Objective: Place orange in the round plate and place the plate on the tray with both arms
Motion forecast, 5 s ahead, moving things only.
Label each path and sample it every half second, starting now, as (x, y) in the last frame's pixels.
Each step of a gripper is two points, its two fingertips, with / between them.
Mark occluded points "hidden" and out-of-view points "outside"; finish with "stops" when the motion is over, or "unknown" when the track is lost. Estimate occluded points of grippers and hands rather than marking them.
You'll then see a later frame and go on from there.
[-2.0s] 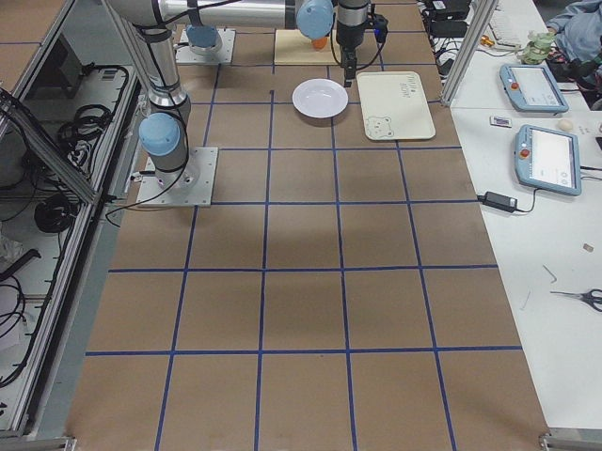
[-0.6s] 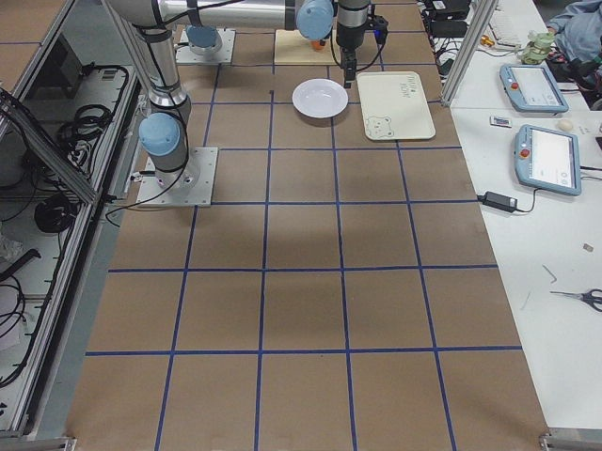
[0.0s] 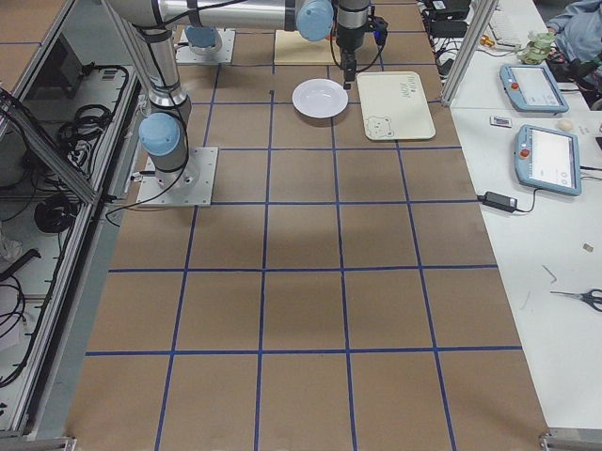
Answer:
orange: (329, 31) (330, 48) (331, 66) (329, 77) (325, 86) (322, 95) (322, 97) (323, 98) hidden hidden hidden
left gripper: (334, 34)/(325, 29) (336, 51)/(325, 46) (339, 68)/(325, 62) (337, 78)/(323, 73) (334, 86)/(321, 81) (332, 94)/(318, 89) (340, 67)/(327, 62) (349, 34)/(338, 30) outside outside outside
right gripper: (347, 89)/(347, 84) (347, 90)/(347, 84) (347, 91)/(347, 85) (347, 92)/(347, 86) (348, 93)/(348, 88) (348, 95)/(348, 89) (347, 103)/(347, 97) (346, 111)/(346, 106) (333, 123)/(333, 116) (323, 128)/(323, 121) (318, 125)/(318, 117)

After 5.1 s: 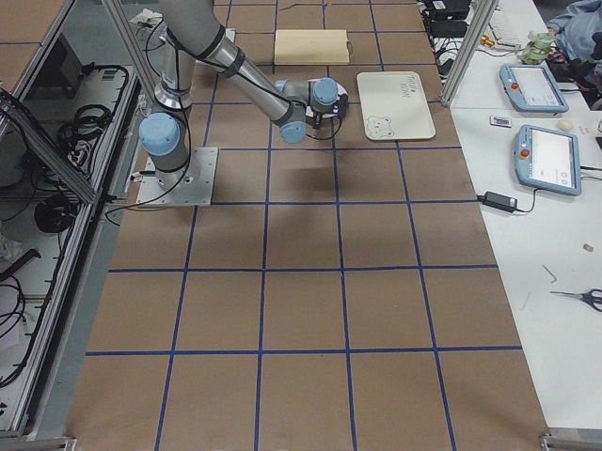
white round plate: (320, 98) (320, 98) (322, 97) (329, 95) (345, 94) (367, 95) (388, 96) stops
right gripper: (317, 124)/(317, 116) (317, 122)/(317, 116) (318, 120)/(318, 115) (323, 118)/(323, 112) (339, 117)/(339, 112) (362, 119)/(362, 113) (385, 120)/(385, 115) (388, 116)/(388, 111) (390, 112)/(390, 106) (373, 99)/(373, 93) (348, 83)/(348, 77)

